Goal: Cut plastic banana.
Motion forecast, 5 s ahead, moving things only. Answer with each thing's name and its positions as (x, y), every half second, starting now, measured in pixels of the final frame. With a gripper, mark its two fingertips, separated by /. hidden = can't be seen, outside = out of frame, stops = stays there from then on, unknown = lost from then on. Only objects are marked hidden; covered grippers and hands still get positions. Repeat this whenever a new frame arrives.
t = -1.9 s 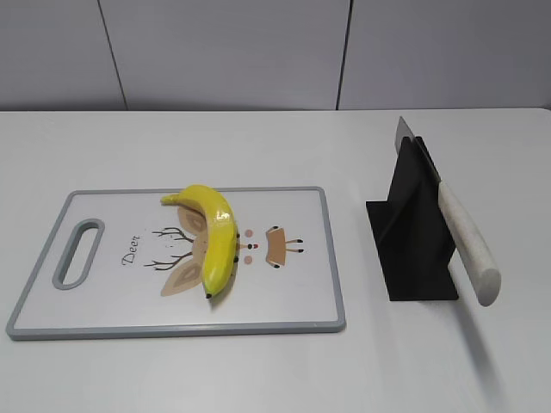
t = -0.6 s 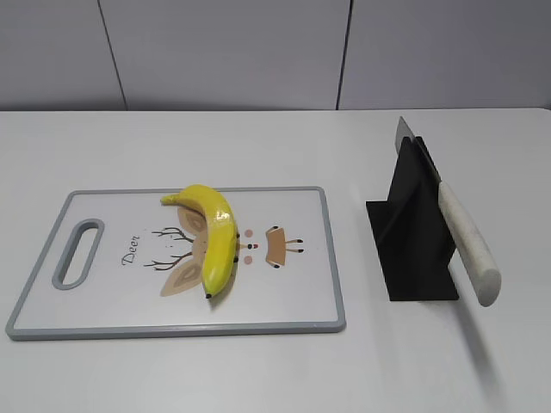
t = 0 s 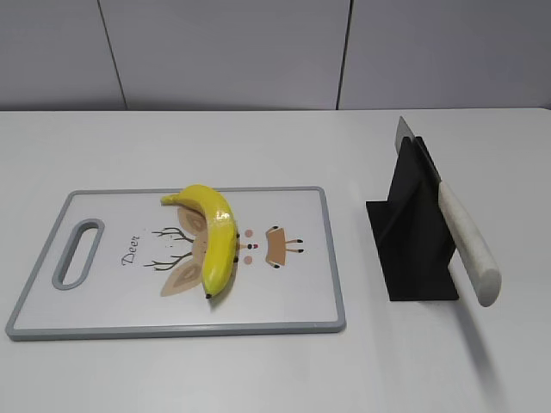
white-handled knife: (445, 205) (445, 205) (445, 205) (445, 205) (445, 205) (445, 205) (447, 200) (458, 169) (470, 138) (437, 60) (363, 62)
robot's right gripper: outside outside outside (534, 178)/outside (463, 238)/(516, 232) (447, 265)/(490, 262) (456, 266)/(473, 265) (463, 244)/(481, 243) (478, 198)/(497, 198) (465, 109)/(481, 104) (426, 102)/(434, 92)

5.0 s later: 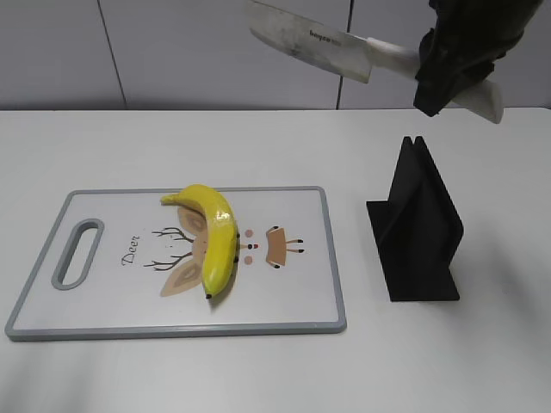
white-handled knife: (368, 59) (297, 99) (267, 135) (253, 144) (253, 172) (258, 196) (262, 186) (260, 147) (261, 111) (273, 104) (285, 97)
robot's left gripper: outside (10, 8)/(46, 59) (149, 109)/(148, 163) (168, 134)/(169, 162) (176, 168)/(176, 169) (193, 216)/(193, 217) (191, 207)/(191, 207) (173, 155)/(173, 155) (161, 116)/(162, 123) (161, 76)/(173, 139) (19, 28)/(67, 64)
robot's right gripper: (428, 103)/(437, 94) (390, 119)/(389, 107) (352, 149)/(349, 139) (338, 158)/(335, 148) (335, 160)/(332, 149) (332, 223)/(330, 214) (331, 209)/(329, 199) (339, 153)/(336, 142) (343, 124)/(341, 112) (344, 125)/(342, 113) (356, 123)/(358, 112)

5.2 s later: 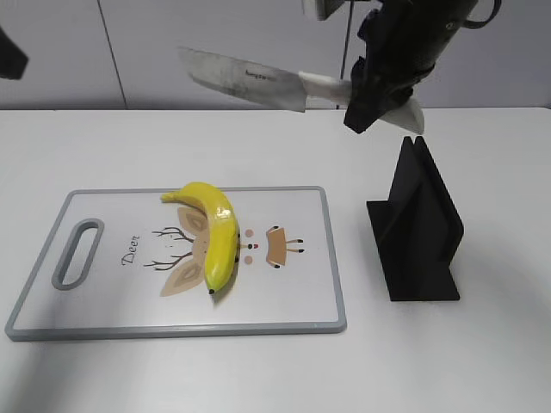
white-handled knife: (297, 90) (325, 108) (341, 119) (421, 150) (484, 181) (477, 153) (460, 163) (453, 175) (446, 187) (442, 194) (442, 195)
robot's left gripper: outside/(11, 68) outside outside stops
robot's right gripper: (355, 123)/(361, 115) (337, 150)/(349, 148) (356, 136)/(370, 134) (464, 147)/(482, 145) (501, 226)/(520, 226) (486, 204)/(505, 205) (461, 211)/(478, 211) (452, 229)/(469, 230) (432, 229)/(489, 230) (435, 196)/(503, 189) (511, 203)/outside

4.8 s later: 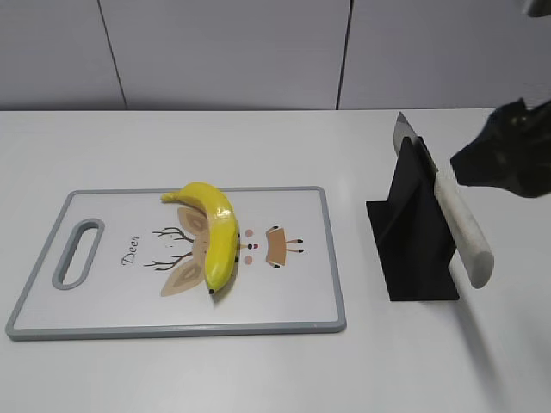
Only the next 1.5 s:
robot's right gripper: (467, 165)/(533, 143) outside outside outside

